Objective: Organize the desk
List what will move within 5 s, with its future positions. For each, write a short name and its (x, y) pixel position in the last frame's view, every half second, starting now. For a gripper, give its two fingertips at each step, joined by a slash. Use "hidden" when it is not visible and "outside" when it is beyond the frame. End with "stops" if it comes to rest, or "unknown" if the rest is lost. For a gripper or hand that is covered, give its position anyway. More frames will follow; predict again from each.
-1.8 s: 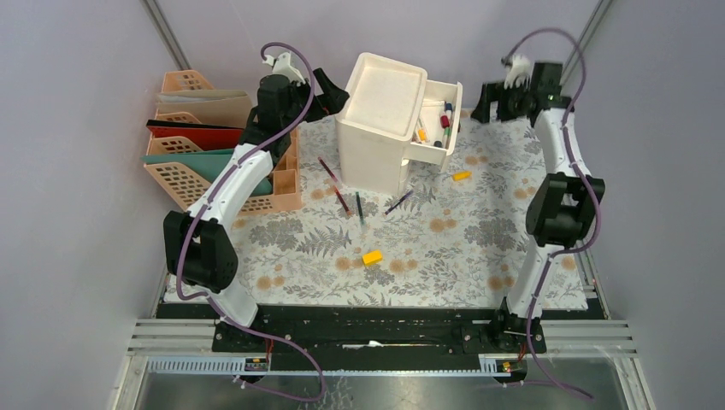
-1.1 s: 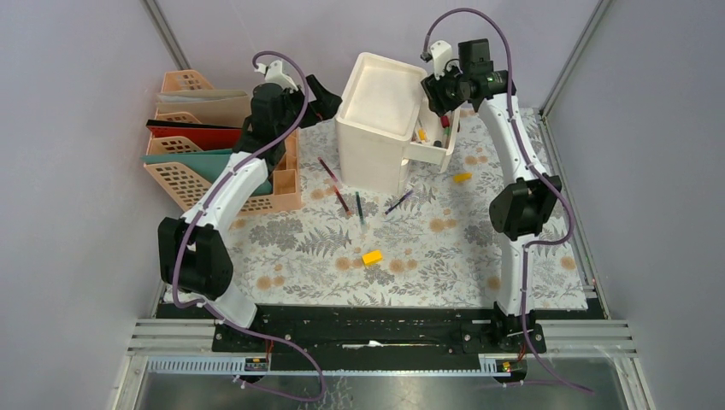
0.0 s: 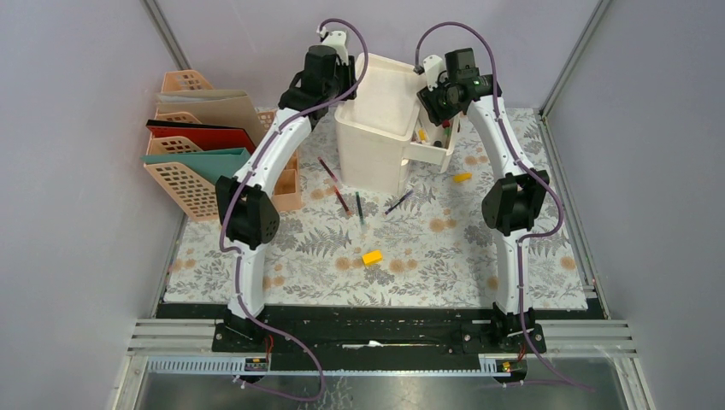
small red-capped item: (445, 121) (446, 122) (449, 124) (451, 125) (452, 126) (454, 128) (455, 129) (455, 130) (454, 132) (452, 134) (458, 132)
short dark navy stick: (438, 144) (438, 145) (441, 148) (443, 149) (445, 151) (447, 153) stops
yellow-capped white marker: (420, 129) (421, 130) (425, 132) (427, 133) (428, 134) (431, 135) (434, 136) (435, 136) stops
robot's left gripper: (346, 84)/(357, 84) (349, 91)/(353, 92) (354, 91)/(358, 92) (357, 90)/(361, 91) (356, 92)/(360, 93) (358, 93)/(362, 94) stops
robot's right gripper: (432, 120)/(444, 111) (433, 119)/(445, 110) (439, 118)/(451, 110) (446, 118)/(455, 112) (450, 121)/(457, 117) (449, 126)/(456, 121) (447, 128)/(456, 124) (450, 125)/(457, 121) (446, 130)/(455, 127) stops

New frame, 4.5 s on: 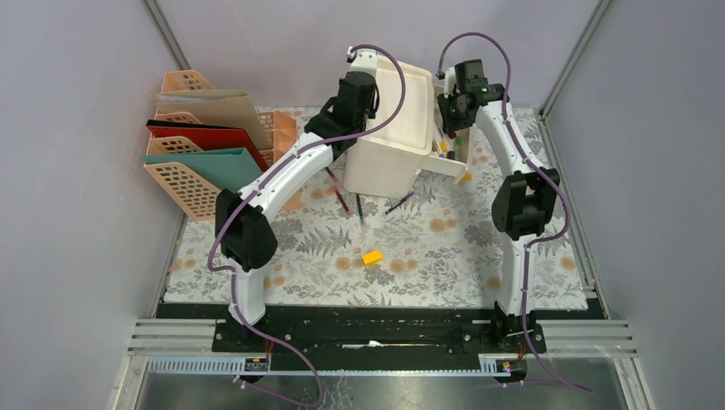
small red-capped item: (452, 134) (460, 132) (479, 130) (495, 133) (493, 153) (491, 172) (490, 189) (496, 188) stops
robot's right gripper: (445, 131)/(451, 130) (447, 127)/(453, 126) (451, 107)/(456, 106) (486, 145)/(491, 146) (473, 188)/(477, 190) (469, 196)/(473, 198) (482, 181)/(501, 184) (481, 164)/(502, 163) (479, 85)/(499, 76) (441, 111)/(454, 103) (445, 113)/(457, 107)

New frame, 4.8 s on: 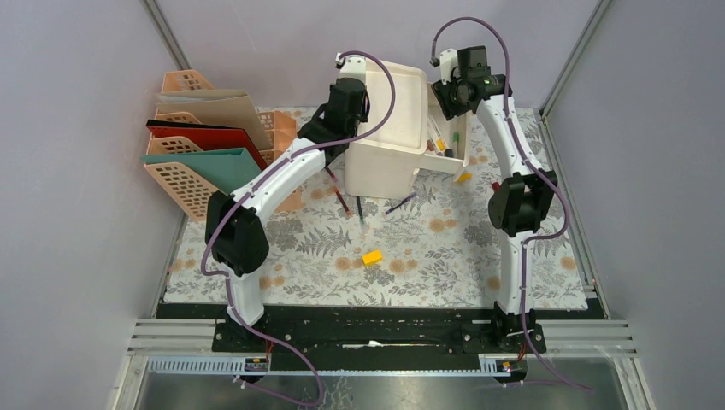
robot's right gripper: (444, 114)/(457, 107) (450, 114)/(460, 109) (452, 113)/(460, 110) (452, 113)/(463, 110) (457, 118)/(468, 116) (458, 117)/(469, 116) (457, 120)/(465, 119) (455, 120)/(461, 120) (446, 120)/(452, 120) (446, 116)/(452, 116) (476, 104)/(481, 104)

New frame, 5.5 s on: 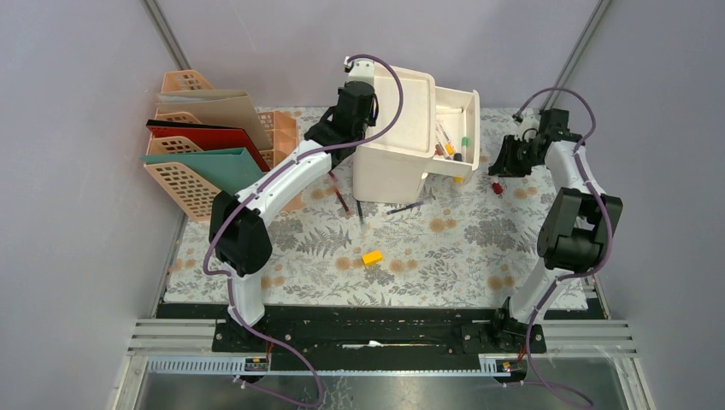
small blue-capped item: (491, 171) (484, 183) (481, 191) stops
robot's right gripper: (491, 173)/(496, 174) (487, 187)/(493, 188) (480, 189)/(494, 190) (504, 105)/(519, 100) (457, 121)/(463, 118) (459, 131)/(465, 128) (461, 144)/(467, 141) (468, 129)/(475, 124) (452, 120)/(459, 114) (460, 145)/(465, 139) (454, 161)/(460, 154)

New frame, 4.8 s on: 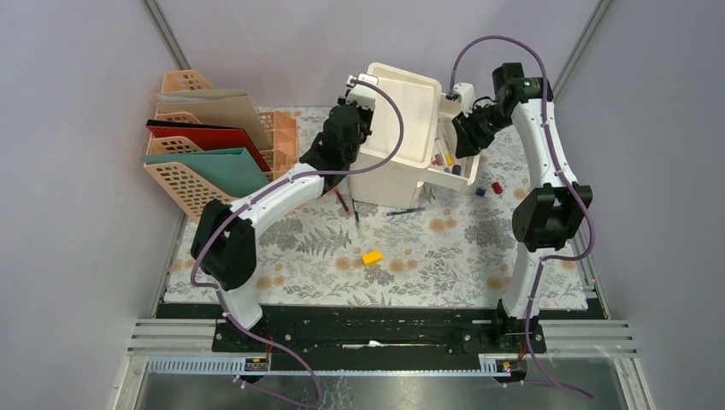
short dark navy stick: (457, 170) (456, 173) (458, 174) (458, 172) (458, 172) (457, 173) (456, 173) (460, 159) (462, 146) stops
yellow-capped white marker: (446, 152) hidden (449, 155) (446, 152) (444, 150) hidden hidden hidden hidden hidden (448, 133)
robot's right gripper: (456, 156)/(461, 151) (451, 171)/(457, 161) (452, 174)/(458, 164) (456, 157)/(458, 154) (456, 152)/(465, 140) (456, 165)/(463, 153) (453, 178)/(459, 160) (461, 158)/(466, 143) (461, 140)/(468, 127) (459, 143)/(466, 138) (462, 137)/(471, 135)

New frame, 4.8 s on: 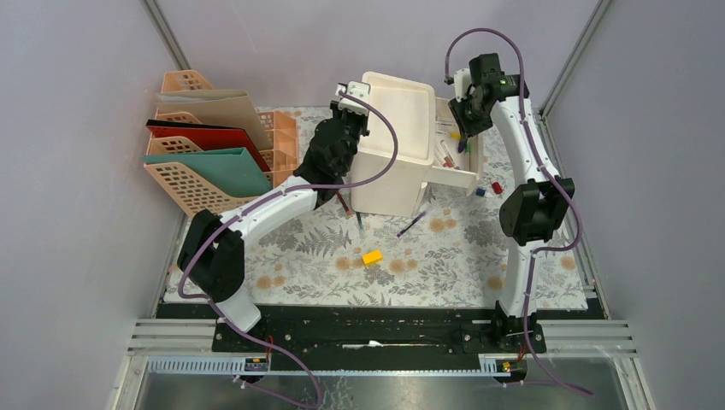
short dark navy stick: (462, 145) (461, 145) (460, 145) (459, 144) (463, 141) (480, 135) (496, 164) (498, 203) (487, 215) stops
robot's left gripper: (361, 97)/(361, 97) (357, 92)/(357, 92) (354, 93)/(355, 93) (351, 93)/(354, 94) (343, 92)/(363, 95) (345, 88)/(382, 95) (337, 88)/(370, 88) (336, 96)/(365, 91) (335, 105)/(366, 97) (340, 110)/(371, 103) (341, 110)/(372, 103)
robot's right gripper: (463, 138)/(470, 135) (461, 136)/(470, 135) (457, 141)/(466, 141) (455, 141)/(462, 141) (450, 143)/(457, 143) (457, 129)/(463, 129) (508, 144)/(513, 145) (492, 203)/(497, 204) (481, 212)/(486, 213) stops

